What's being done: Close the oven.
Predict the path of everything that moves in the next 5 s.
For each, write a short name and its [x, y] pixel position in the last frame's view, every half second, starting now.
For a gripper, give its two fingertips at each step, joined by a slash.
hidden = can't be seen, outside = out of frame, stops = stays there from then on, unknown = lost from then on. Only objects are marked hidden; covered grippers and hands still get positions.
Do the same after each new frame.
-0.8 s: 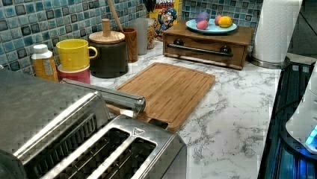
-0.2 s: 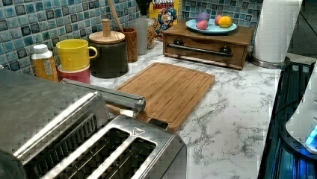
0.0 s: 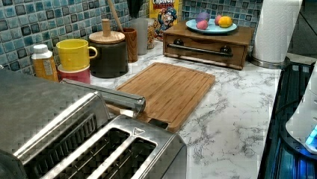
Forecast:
black robot gripper: [132, 18]/[135, 19] [114, 31]/[117, 33] [114, 43]/[117, 45] [114, 58]/[118, 59] [117, 82]/[122, 84] [117, 92]/[121, 94] [112, 92]/[116, 93] [108, 93]/[112, 95] [106, 96]/[111, 97] [106, 95]/[110, 97] [104, 93]/[109, 95]

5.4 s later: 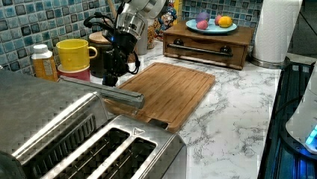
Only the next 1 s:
glass oven door with metal handle: [95, 100] [90, 94] [77, 88]
black robot gripper: [103, 92]/[107, 93] [96, 82]/[100, 83] [74, 75]/[79, 76]

